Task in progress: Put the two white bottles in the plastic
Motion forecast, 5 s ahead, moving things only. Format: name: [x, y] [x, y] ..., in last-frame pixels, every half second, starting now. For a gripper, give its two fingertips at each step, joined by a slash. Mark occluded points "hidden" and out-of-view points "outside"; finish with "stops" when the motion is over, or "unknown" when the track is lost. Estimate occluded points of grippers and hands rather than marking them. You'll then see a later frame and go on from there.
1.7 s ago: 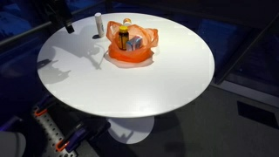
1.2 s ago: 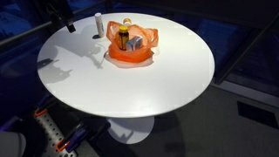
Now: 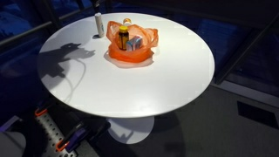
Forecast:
slim white bottle with blue logo: [99, 25] [100, 25] [100, 25] [100, 25] [103, 16] [113, 3] [119, 4] [123, 9] [121, 16] [117, 22] [113, 29]
gripper: [97, 13]/[83, 10] [101, 13]/[87, 11] [103, 16]/[89, 14] [102, 19]/[95, 18] [106, 9]/[101, 9] outside outside outside [124, 9]/[118, 8] [119, 17]/[113, 16] [117, 21]/[111, 20]

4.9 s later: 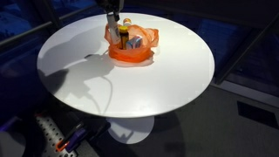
slim white bottle with blue logo: [113, 28] [113, 32] [114, 36] [116, 39] [121, 45] [129, 51] stops
gripper: [117, 21]/[111, 20] [117, 25]/[111, 23] [117, 32]/[111, 30] [118, 37]/[112, 35] [122, 33]/[107, 29] [123, 25]/[106, 22] [125, 14]/[108, 12] [126, 9]/[110, 8] [130, 11]/[115, 10] [131, 14]/[117, 12] [131, 16]/[117, 14]

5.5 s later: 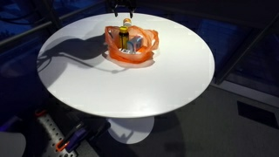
white bottle with orange label: [127, 23] [127, 23] [127, 23] [127, 23] [128, 21] [129, 15] [130, 11] [128, 13] [127, 16] [127, 23] [128, 34]
gripper: [131, 18]/[117, 16] [131, 20]/[117, 19] [133, 22]/[120, 22] [134, 25]/[122, 25] [132, 26]/[124, 25] [134, 19]/[126, 19] [136, 14]/[127, 14] [134, 16]/[124, 16] [132, 19]/[122, 18] [133, 26]/[121, 25] [134, 39]/[123, 37]

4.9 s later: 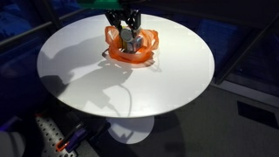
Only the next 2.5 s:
white bottle with orange label: [128, 33] [130, 38] [134, 41] [137, 43] stops
gripper: [134, 37]/[123, 35] [136, 43]/[125, 40] [138, 45]/[128, 43] [143, 40]/[127, 37] [140, 37]/[123, 34] [131, 30]/[113, 27]

